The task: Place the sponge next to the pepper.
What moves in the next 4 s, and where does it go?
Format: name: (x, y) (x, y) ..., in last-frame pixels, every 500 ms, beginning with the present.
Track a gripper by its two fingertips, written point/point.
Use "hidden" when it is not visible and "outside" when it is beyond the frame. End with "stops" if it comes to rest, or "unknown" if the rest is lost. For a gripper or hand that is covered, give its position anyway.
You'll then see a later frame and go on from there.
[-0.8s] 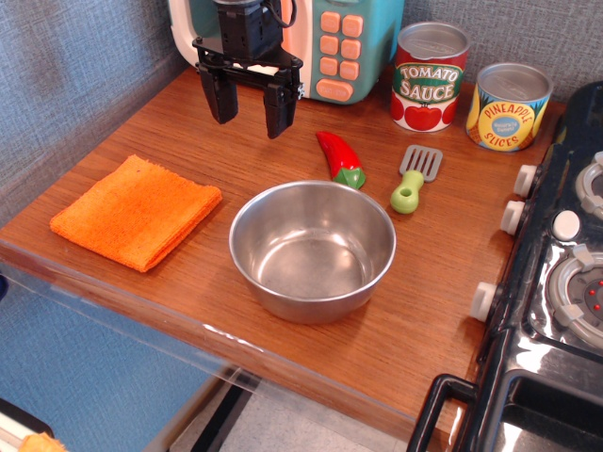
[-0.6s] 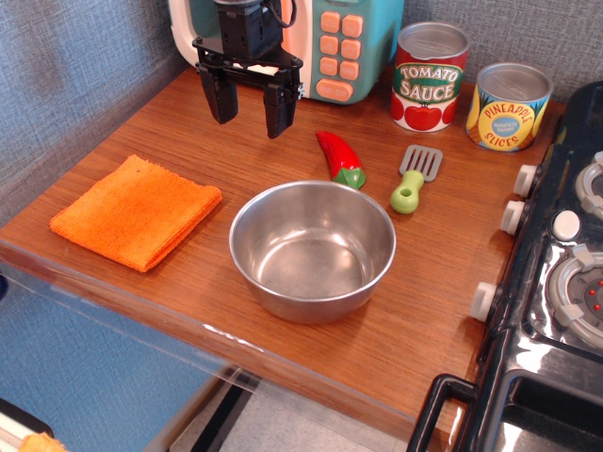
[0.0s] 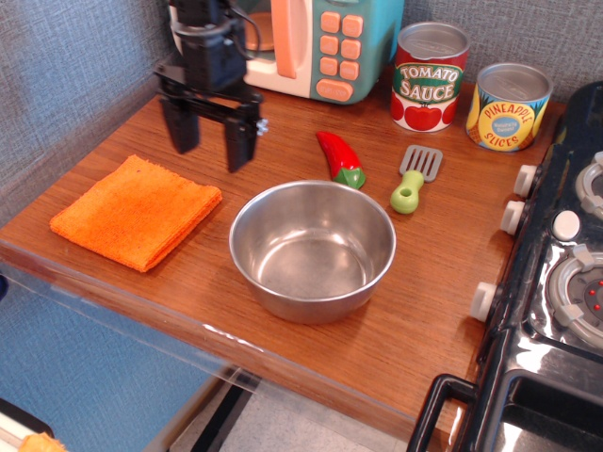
orange folded cloth: (137, 213) (137, 213) (137, 213) (138, 210) (166, 164) (216, 132) (257, 125) stops
black robot gripper: (186, 152)/(236, 169) (123, 179)/(174, 202) (103, 204)/(153, 225) (101, 210)/(150, 229) (131, 165)/(179, 179) (183, 132)/(229, 145) (224, 121)/(270, 132) (220, 121)/(270, 132) (206, 123)/(260, 138)

